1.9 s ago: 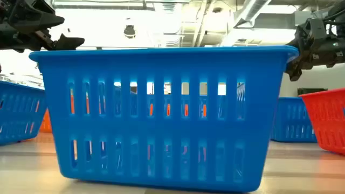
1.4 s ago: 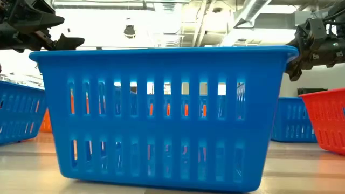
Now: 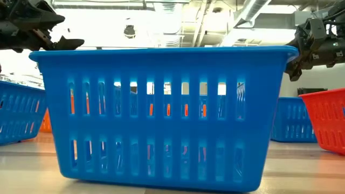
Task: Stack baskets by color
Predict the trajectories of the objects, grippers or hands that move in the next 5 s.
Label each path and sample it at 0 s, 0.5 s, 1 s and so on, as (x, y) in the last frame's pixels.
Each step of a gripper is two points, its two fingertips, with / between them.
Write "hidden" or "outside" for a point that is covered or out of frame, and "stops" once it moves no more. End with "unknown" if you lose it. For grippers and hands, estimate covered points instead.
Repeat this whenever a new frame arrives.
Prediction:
robot's left gripper: (83, 42)/(66, 21) (88, 50)/(79, 28) (87, 52)/(81, 27) (92, 55)/(90, 32) (92, 31)/(87, 8) outside outside (70, 22)/(84, 10) (60, 42)/(75, 31) (62, 59)/(77, 46) (72, 63)/(86, 49)
robot's right gripper: (263, 58)/(262, 66) (263, 58)/(262, 66) (263, 57)/(262, 64) (263, 50)/(262, 63) (264, 35)/(262, 49) outside (258, 12)/(265, 20) (244, 52)/(256, 56) (239, 74)/(254, 76) (240, 78)/(255, 85) (233, 98)/(247, 105)

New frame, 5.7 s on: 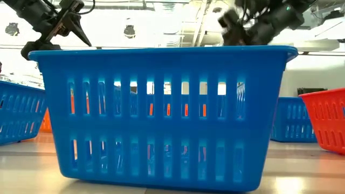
orange plastic basket: (182, 128) (182, 128) (188, 106) (202, 74) (234, 74) (244, 96) hidden hidden hidden hidden hidden
orange plastic basket: (64, 114) (64, 114) (64, 114) (64, 114) (64, 114) (64, 114) (64, 114) (64, 114) (64, 114) (64, 114) (94, 117)
robot's left gripper: (77, 62)/(90, 47) (78, 63)/(90, 48) (77, 63)/(90, 48) (77, 63)/(90, 49) (78, 63)/(90, 49) (78, 63)/(91, 49) (78, 63)/(91, 49) (75, 63)/(87, 49) (45, 77)/(61, 63) (37, 93)/(56, 86) (79, 102)/(97, 90)
robot's right gripper: (211, 61)/(224, 78) (191, 87)/(209, 101) (188, 112)/(200, 117) (195, 70)/(196, 71) (234, 85)/(235, 86) (236, 99)/(238, 99) (236, 111)/(244, 113) (233, 83)/(247, 89) (231, 75)/(246, 82) (229, 69)/(244, 78) (228, 67)/(242, 76)

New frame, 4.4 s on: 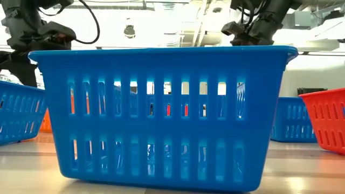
orange plastic basket: (64, 114) (79, 115) (147, 123) (178, 127) (176, 128) (181, 105) (200, 73) (221, 77) (243, 81) hidden hidden
robot's left gripper: (38, 91)/(56, 82) (61, 104)/(78, 95) (126, 115)/(143, 99) (158, 94)/(171, 74) (144, 60)/(155, 42) (130, 23)/(136, 2) (114, 16)/outside (106, 25)/(113, 6) (103, 29)/(112, 11) stops
robot's right gripper: (230, 71)/(245, 79) (229, 68)/(244, 77) (209, 61)/(223, 73) (189, 79)/(205, 90) (194, 106)/(210, 114) (201, 116)/(202, 116) (216, 68)/(216, 68) (237, 66)/(237, 66) (234, 85)/(234, 85) (232, 92)/(231, 92) (230, 82)/(225, 82)

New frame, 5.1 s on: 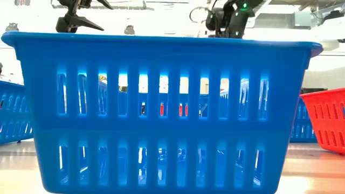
blue plastic basket: (161, 112) (161, 112) (161, 112) (161, 112) (161, 112) (161, 112) (161, 112) (161, 112) (163, 114) (197, 100) (251, 77)
robot's left gripper: (103, 29)/(111, 11) (102, 31)/(110, 14) (100, 33)/(109, 16) (100, 33)/(109, 16) (99, 35)/(107, 18) (96, 35)/(105, 17) (93, 34)/(101, 15) (91, 31)/(97, 11) (91, 33)/(97, 13) (88, 36)/(95, 17) (86, 37)/(93, 18)
robot's right gripper: (225, 75)/(222, 75) (223, 87)/(222, 87) (225, 90)/(225, 90) (225, 99)/(226, 99) (239, 110)/(240, 109) (244, 70)/(248, 72) (255, 29)/(260, 39) (209, 55)/(211, 66) (170, 99)/(171, 104) (175, 101)/(175, 101) (246, 41)/(246, 41)

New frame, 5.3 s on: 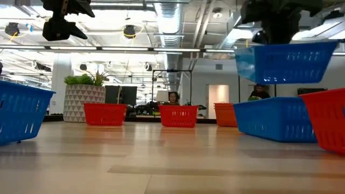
blue plastic basket: (284, 63) (285, 81) (285, 100) (286, 114) stops
blue plastic basket: (16, 112) (16, 112) (16, 112) (16, 112) (16, 112) (16, 112) (16, 112) (38, 113) (46, 114) (47, 114) (56, 98)
robot's left gripper: (86, 38)/(93, 18) (86, 38)/(93, 19) (87, 38)/(94, 20) (87, 38)/(94, 20) (47, 19)/outside outside outside (12, 102)/(22, 85) (119, 94)/(131, 81) (91, 44)/(101, 28) (87, 32)/(96, 14)
robot's right gripper: (269, 64)/(268, 64) (272, 86)/(271, 86) (269, 101)/(261, 101) (248, 93)/(245, 94) (199, 24)/(202, 37) (141, 21)/(148, 38) (118, 15)/(128, 32) (124, 19)/(134, 36) (147, 39)/(156, 53) (98, 42)/(111, 58) (62, 93)/(80, 101)

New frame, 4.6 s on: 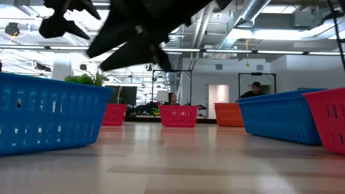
blue plastic basket: (286, 114) (286, 114) (286, 114) (286, 114) (286, 114) (286, 114) (286, 114) (289, 115) (304, 116) stops
blue plastic basket: (47, 114) (58, 94) (57, 108) (62, 110) (108, 73) (196, 41) (282, 61) (301, 78) (305, 96) (306, 111) (306, 111)
blue plastic basket: (286, 120) (286, 120) (286, 120) (286, 120) (286, 120) (286, 120) (286, 120) (290, 121) (304, 122) stops
red plastic basket: (334, 120) (334, 120) (334, 120) (334, 120) (334, 120) (334, 120) (334, 120) (335, 120) (341, 110) (344, 107) (344, 107)
robot's left gripper: (90, 38)/(100, 21) (86, 33)/(95, 14) (85, 33)/(93, 15) (86, 34)/(94, 16) (86, 34)/(95, 17) (86, 34)/(95, 17) (86, 35)/(94, 18) (85, 36)/(95, 19) stops
robot's right gripper: (87, 53)/(102, 67) (64, 90)/(82, 98) (98, 80)/(111, 84) (112, 104)/(125, 106) (123, 104)/(124, 105) (201, 18)/(201, 18) (257, 41)/(256, 42) (258, 58)/(257, 59) (264, 75)/(261, 76) (269, 66)/(256, 71) outside/(332, 19)

